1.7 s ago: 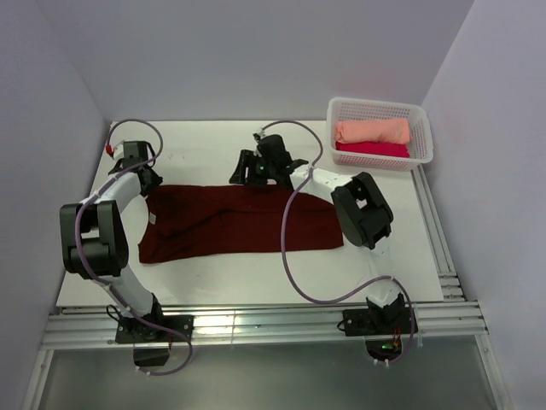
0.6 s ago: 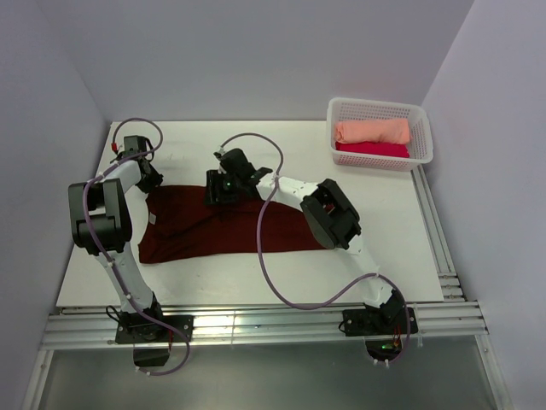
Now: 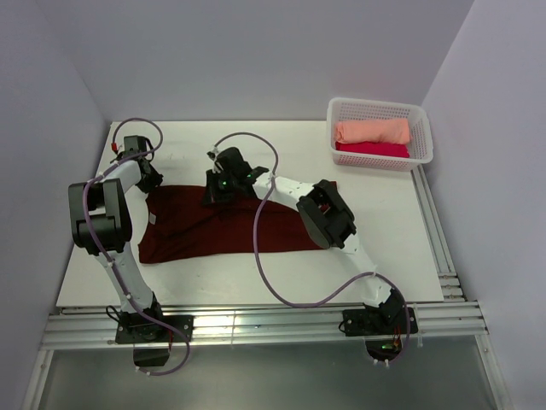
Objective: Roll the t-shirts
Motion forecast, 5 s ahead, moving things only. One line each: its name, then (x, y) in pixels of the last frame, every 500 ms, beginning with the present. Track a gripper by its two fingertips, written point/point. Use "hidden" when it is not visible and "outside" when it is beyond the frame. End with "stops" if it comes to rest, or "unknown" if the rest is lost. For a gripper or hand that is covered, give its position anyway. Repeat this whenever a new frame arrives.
robot's left gripper: (153, 189)/(157, 185) (153, 189)/(157, 186) (152, 189)/(156, 186) (150, 189)/(154, 186) (148, 195)/(155, 190) (145, 198)/(154, 189) (147, 195)/(157, 186) (157, 193)/(157, 193) stops
robot's right gripper: (202, 204)/(202, 204) (206, 208)/(206, 208) (214, 223)/(214, 223) (218, 230)/(220, 229) (212, 225)/(219, 222) (193, 209)/(201, 205) (187, 218)/(195, 214) (185, 223)/(194, 218) (183, 220)/(192, 215) (185, 220)/(192, 217) (191, 229)/(191, 229)

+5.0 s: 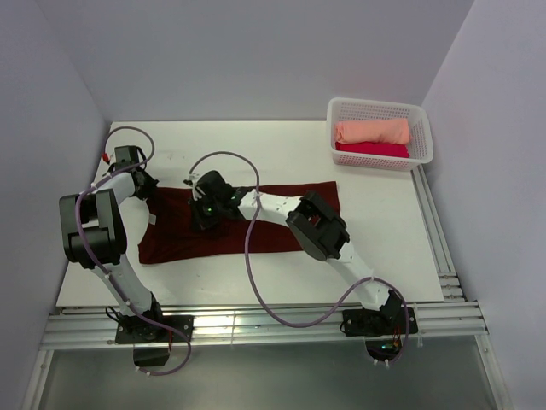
robot's left gripper: (153, 191)/(153, 191) (153, 191)/(153, 191) (153, 192)/(153, 192) (153, 192)/(153, 192) (154, 193)/(154, 193) (154, 193)/(154, 193) (153, 193)/(153, 193) (153, 193)/(153, 193) (153, 193)/(153, 193) (137, 206)/(152, 190) (141, 219)/(153, 202)
robot's right gripper: (192, 229)/(192, 229) (193, 244)/(193, 244) (188, 255)/(195, 249) (186, 231)/(195, 226) (185, 235)/(195, 232) (187, 236)/(187, 236) (178, 252)/(179, 251) (201, 244)/(208, 241) (274, 217)/(284, 216) (310, 212)/(322, 216) (327, 221)/(339, 226)

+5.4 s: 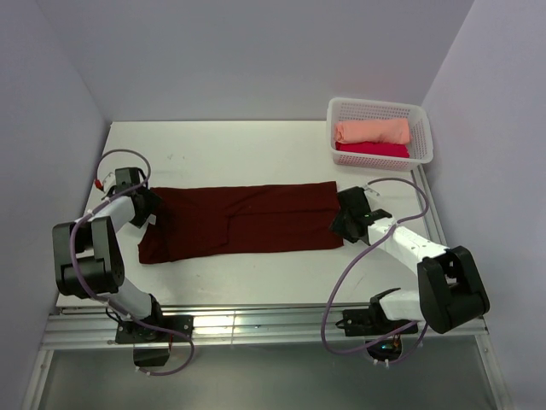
dark red t-shirt: (239, 220) (239, 220) (237, 224) (235, 231) stops
robot's left gripper: (145, 219)/(155, 205) (146, 210)/(155, 199) (150, 192)/(153, 188) (160, 172)/(162, 170) (188, 165)/(201, 156) (152, 161)/(168, 143) (157, 221)/(170, 204) (164, 232)/(174, 215) (165, 226)/(173, 211) (167, 224)/(172, 215) (172, 214)/(172, 214)
robot's right gripper: (334, 229)/(342, 234) (337, 238)/(343, 241) (332, 243)/(332, 243) (297, 270)/(297, 270) (267, 286)/(280, 284) (256, 224)/(272, 222) (222, 184)/(235, 181) (230, 184)/(240, 184) (222, 188)/(231, 188) (224, 191)/(227, 191) (230, 191)/(230, 191)

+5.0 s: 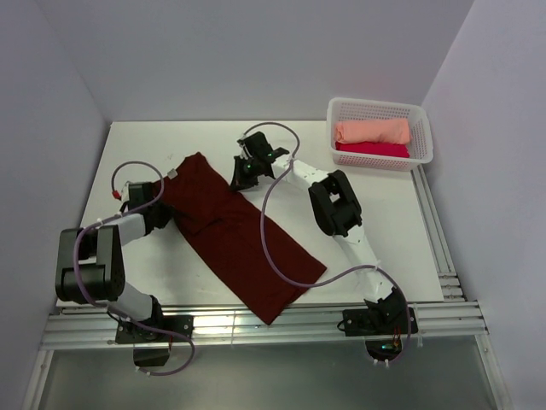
dark red t-shirt: (235, 234) (247, 224) (252, 217) (254, 212) (253, 211) (253, 211) (253, 211) (253, 211) (257, 215) (259, 218) (261, 219)
robot's left gripper: (173, 213)/(173, 213) (197, 184)/(197, 184) (221, 169)/(221, 169) (224, 161)/(226, 160) (199, 186)/(220, 176) (197, 225)/(218, 216) (207, 248)/(226, 238) (212, 258)/(230, 248) (225, 278)/(241, 268) (234, 300)/(252, 290) (231, 297)/(244, 288)
robot's right gripper: (231, 191)/(231, 191) (265, 181)/(265, 181) (285, 175)/(285, 175) (286, 171)/(286, 171) (292, 174)/(301, 179) (289, 216)/(300, 219) (293, 244)/(302, 246) (284, 268)/(294, 269) (290, 281)/(298, 282) (295, 282)/(304, 284) (306, 277)/(315, 278)

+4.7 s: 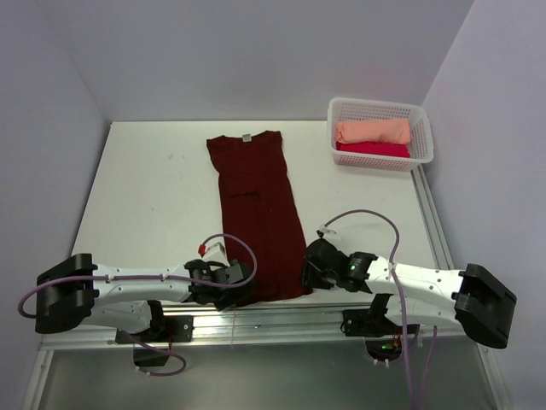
robot's left gripper: (232, 301)/(249, 292) (233, 297)/(244, 289) (246, 297)/(260, 289) (247, 309)/(254, 305) (243, 308)/(247, 305) (243, 307)/(251, 303) (232, 306)/(239, 303) (215, 307)/(221, 303) (212, 306)/(222, 302) (213, 300)/(223, 296) (214, 296)/(222, 293)
robot's right gripper: (299, 281)/(308, 282) (305, 278)/(313, 279) (304, 280)/(313, 281) (309, 283)/(317, 284) (309, 284)/(317, 285) (309, 285)/(317, 286) (308, 286)/(315, 287) (307, 287)/(314, 288) stops

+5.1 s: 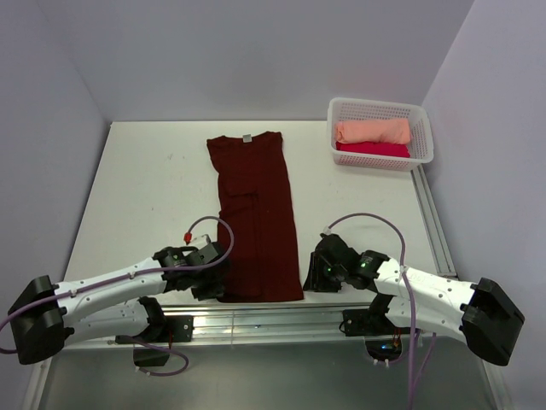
robot's right gripper: (304, 288)/(313, 289) (303, 289)/(312, 290) (299, 288)/(308, 289) (298, 292)/(308, 293) (298, 291)/(307, 293) (298, 292)/(307, 293) (297, 292)/(307, 293) (297, 292)/(307, 293) (296, 292)/(304, 293) stops

